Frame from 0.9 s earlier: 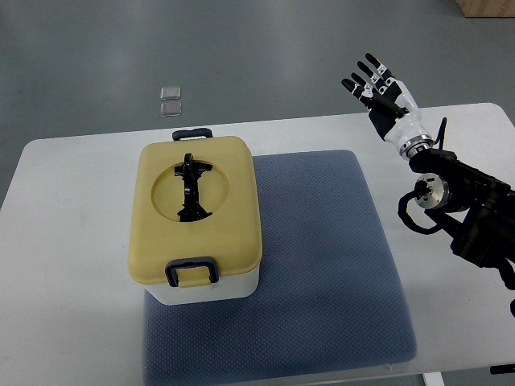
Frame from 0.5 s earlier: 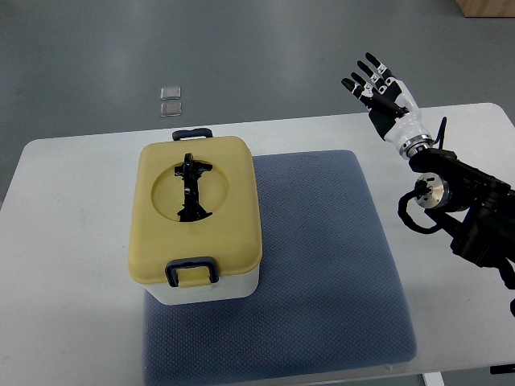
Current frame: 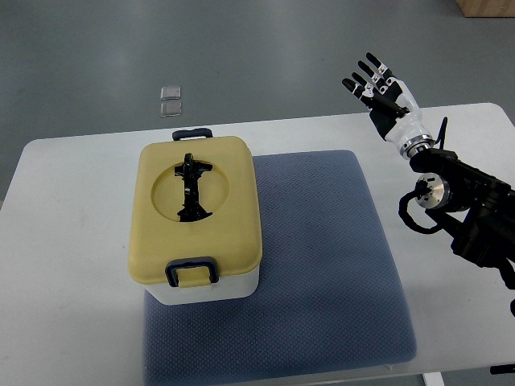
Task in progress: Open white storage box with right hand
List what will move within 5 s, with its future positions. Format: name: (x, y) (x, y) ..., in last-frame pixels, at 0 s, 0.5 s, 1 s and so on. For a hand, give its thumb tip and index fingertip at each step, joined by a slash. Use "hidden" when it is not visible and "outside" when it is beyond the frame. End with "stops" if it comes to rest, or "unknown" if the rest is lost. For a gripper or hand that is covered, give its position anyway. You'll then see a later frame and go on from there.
yellow lid with black handle: (196, 207) (196, 207) (196, 207) (196, 207) (196, 207) (196, 207) (196, 207) (196, 207) (196, 207) (196, 207) (193, 193)
white and black robot hand: (364, 99)/(344, 81) (363, 94)/(343, 76) (276, 25)/(304, 3) (218, 90)/(204, 54) (204, 158)/(143, 143) (202, 191)/(144, 189) (201, 191)/(161, 195) (199, 188)/(164, 196) (199, 187)/(169, 196) (200, 189)/(178, 198) (195, 169)/(170, 178)

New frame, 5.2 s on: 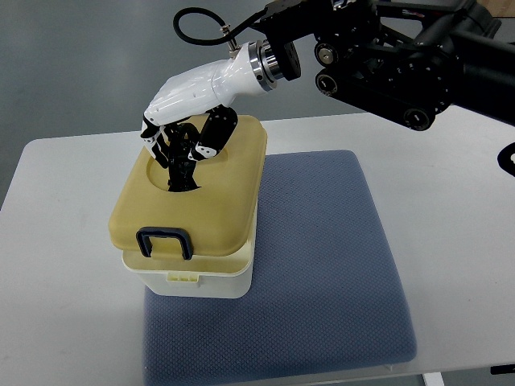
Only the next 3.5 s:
yellow lid with black handle: (191, 184) (224, 118) (310, 126) (339, 148) (332, 179) (328, 197) stops
white and black robot hand: (191, 157)/(165, 166) (235, 81)/(207, 83) (322, 97)/(301, 96) (352, 126)/(330, 118) (344, 162)/(317, 146) (340, 180)/(310, 143) (341, 154)/(327, 110) (337, 125)/(349, 103)

